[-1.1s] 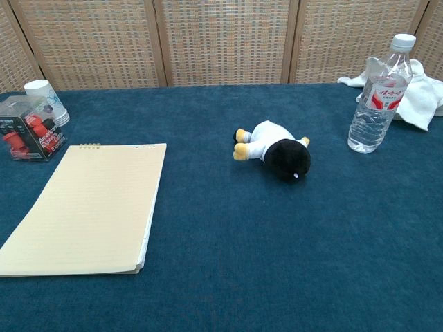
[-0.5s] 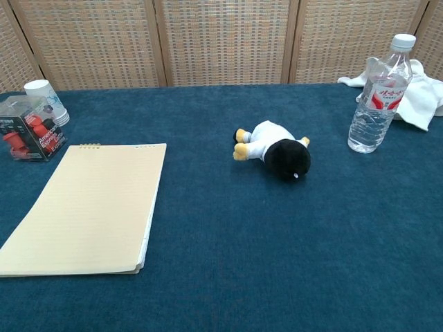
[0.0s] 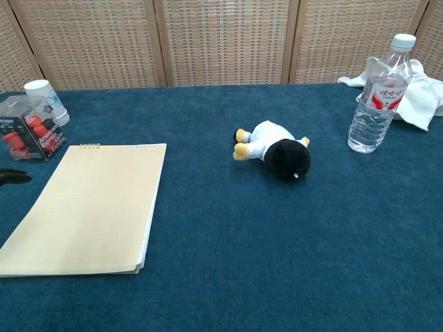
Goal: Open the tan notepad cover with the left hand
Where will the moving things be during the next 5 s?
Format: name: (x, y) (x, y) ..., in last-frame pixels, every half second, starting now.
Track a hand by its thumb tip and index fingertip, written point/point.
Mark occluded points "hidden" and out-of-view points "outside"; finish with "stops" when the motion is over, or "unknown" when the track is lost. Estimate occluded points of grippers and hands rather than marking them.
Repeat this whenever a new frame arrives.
tan notepad: (90, 211) (90, 211) (90, 211) (90, 210) (92, 207) (95, 200) (97, 197) (98, 198) (99, 203) (103, 228) (106, 237)
left robot hand: (0, 260)/(32, 179) (22, 278)/(68, 201) (38, 278)/(80, 205) (40, 272)/(80, 201) (42, 265)/(79, 197) (44, 241)/(82, 179) (44, 198)/(82, 134) (48, 207)/(79, 167) (53, 205)/(70, 191) (46, 220)/(56, 218) (35, 211)/(47, 204)

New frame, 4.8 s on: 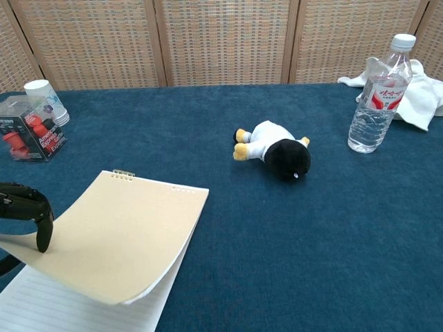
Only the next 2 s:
tan notepad: (106, 255) (105, 210) (113, 179) (130, 181) (134, 208)
left robot hand: (28, 253)/(42, 251) (47, 148)/(54, 133) (83, 61)/(83, 40) (120, 65)/(121, 11) (102, 64)/(105, 3)

